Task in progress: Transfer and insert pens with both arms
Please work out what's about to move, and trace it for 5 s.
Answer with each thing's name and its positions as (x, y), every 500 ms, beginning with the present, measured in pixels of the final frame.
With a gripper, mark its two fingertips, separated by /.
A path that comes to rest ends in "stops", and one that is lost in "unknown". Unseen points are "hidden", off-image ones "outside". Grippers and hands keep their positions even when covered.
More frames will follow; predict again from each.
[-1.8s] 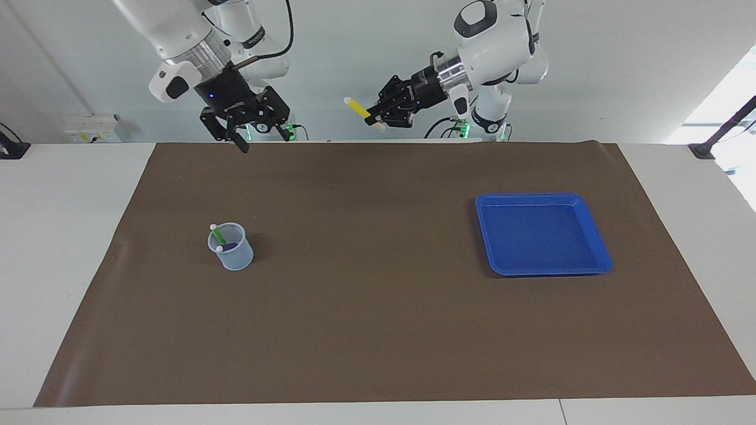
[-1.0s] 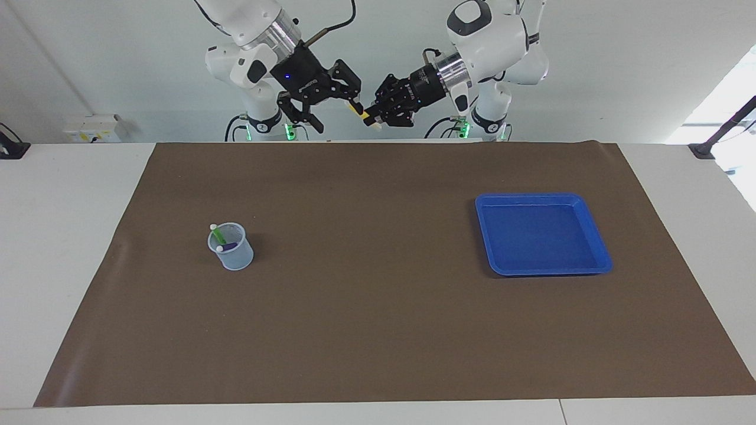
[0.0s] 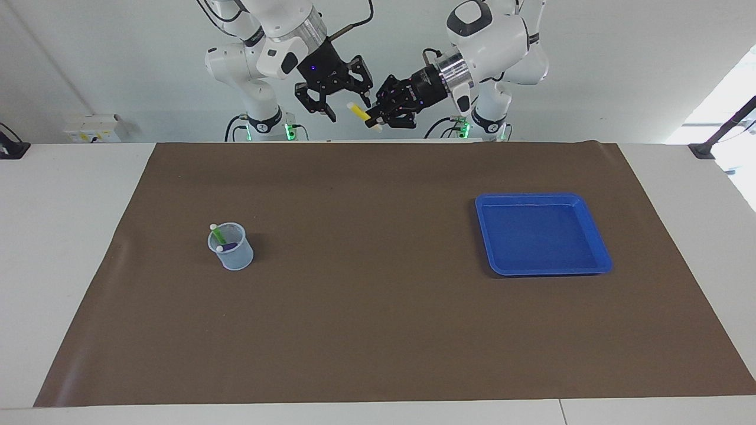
yellow pen: (364, 116) (364, 116) (364, 117) (363, 117) (322, 142) (266, 177) (232, 202) (221, 214) (225, 226) (230, 234) (231, 238)
robot's left gripper: (367, 124)/(365, 118) (365, 123)/(363, 118) (366, 124)/(364, 119) (366, 125)/(363, 119) (374, 133)/(362, 108) (384, 142)/(370, 113) (430, 163)/(421, 137) (464, 168)/(465, 147) (505, 165)/(520, 147) (537, 149)/(572, 136) (534, 140)/(573, 136)
robot's right gripper: (336, 118)/(368, 105) (345, 120)/(366, 111) (348, 119)/(363, 113) (354, 117)/(362, 114) (320, 136)/(327, 134) (242, 180)/(249, 178) (223, 200)/(231, 197) (211, 209)/(218, 206) (218, 223)/(225, 220) (222, 231)/(228, 228) (222, 233)/(228, 230)

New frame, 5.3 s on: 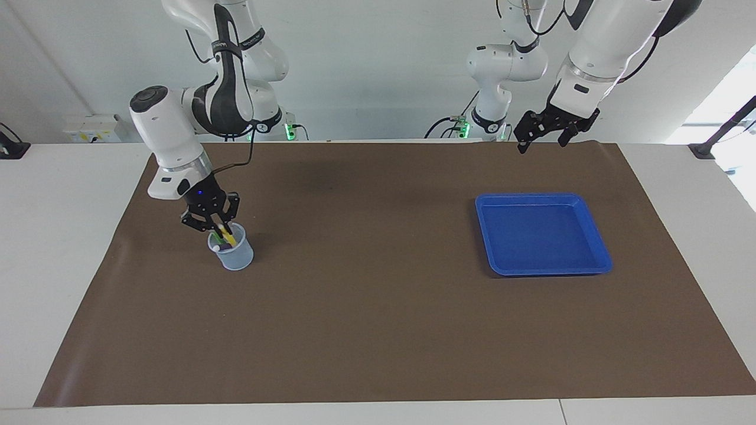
robot's left gripper: (523, 150)/(561, 144) (526, 162)/(565, 161) (527, 161)/(567, 159) stops
robot's right gripper: (222, 237)/(229, 234) (227, 238)/(234, 235) (216, 241)/(242, 229) (203, 236)/(240, 221) (177, 204)/(219, 199) (179, 186)/(222, 183) (173, 182)/(217, 179) (175, 174)/(219, 173) (165, 171)/(208, 171) (161, 163)/(204, 164) (158, 157)/(201, 158)

